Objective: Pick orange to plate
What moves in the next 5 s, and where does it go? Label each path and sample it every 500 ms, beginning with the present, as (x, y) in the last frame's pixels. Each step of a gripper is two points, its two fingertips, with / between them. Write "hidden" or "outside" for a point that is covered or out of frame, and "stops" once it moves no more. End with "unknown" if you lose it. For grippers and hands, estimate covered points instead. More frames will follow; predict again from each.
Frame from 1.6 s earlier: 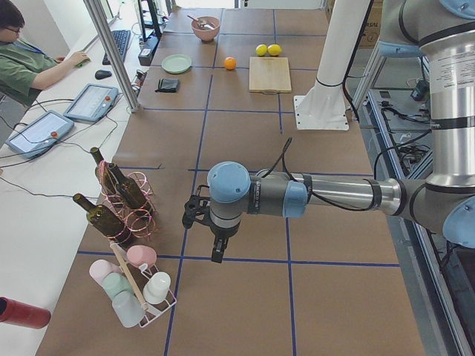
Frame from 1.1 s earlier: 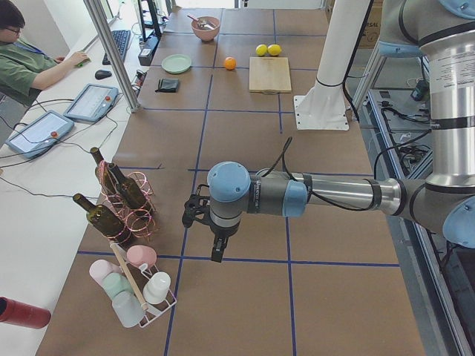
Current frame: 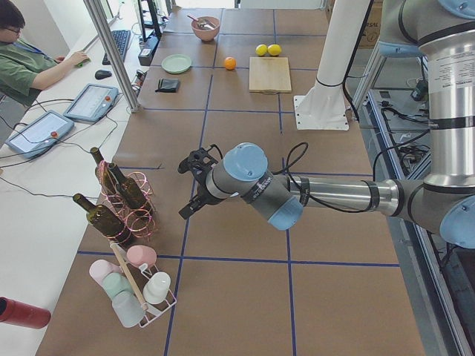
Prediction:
light blue plate: hidden hidden (226, 182) (226, 182) (226, 182) (226, 182) (226, 182) (226, 180) (226, 179) (223, 159) (219, 134)
robot's left gripper: (185, 213)/(206, 196) (205, 205)/(221, 186) (216, 203)/(224, 184) (223, 199)/(226, 186) (222, 197)/(224, 186) (222, 198)/(224, 188) (222, 199)/(224, 189) (222, 202)/(224, 191) (223, 196)/(223, 194) (221, 174)/(221, 174) (209, 142)/(209, 142)

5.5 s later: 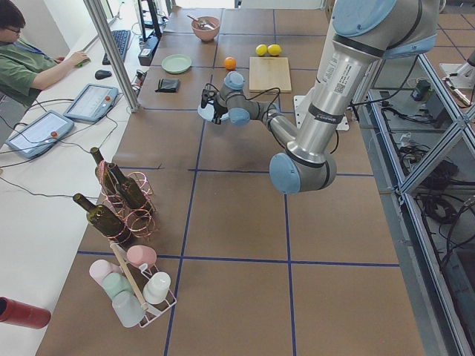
robot's left gripper: (214, 122)/(214, 122) (220, 119)/(220, 118) (222, 120)/(223, 113) (218, 117)/(224, 103) (196, 144)/(209, 130) (184, 196)/(202, 180) (187, 250)/(207, 228) (215, 282)/(231, 255) (217, 281)/(228, 253) (217, 277)/(225, 248) (217, 276)/(225, 247)

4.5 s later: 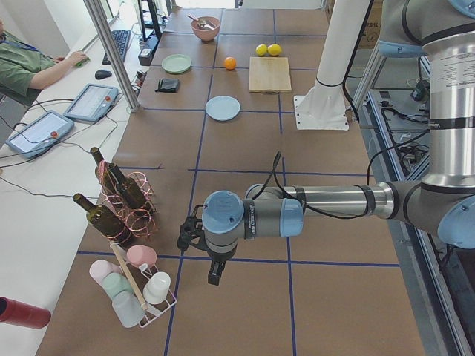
orange: (230, 64) (230, 64) (230, 64) (230, 64) (230, 64) (229, 65) (227, 68) (225, 72) (223, 79) (221, 94) (221, 103)
robot's right gripper: (238, 6)/(236, 0) (236, 11)/(233, 6) (231, 37)/(228, 31) (234, 58)/(231, 51) (232, 64)/(229, 56) (230, 66)/(228, 58) (229, 69)/(226, 61) (225, 71)/(224, 64) (219, 85)/(220, 77) (213, 104)/(215, 95) (217, 109)/(219, 100)

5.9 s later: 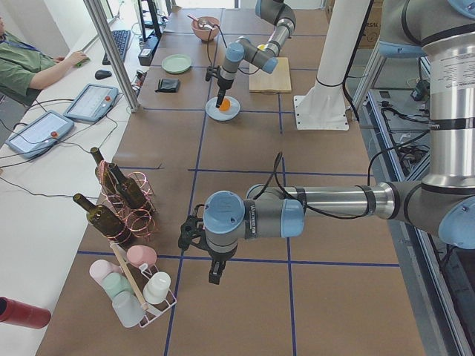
robot's right gripper: (216, 107)/(219, 97) (207, 90)/(208, 80) (205, 59)/(202, 50) (212, 33)/(207, 25) (230, 14)/(227, 7) (236, 2)/outside (239, 1)/outside stops

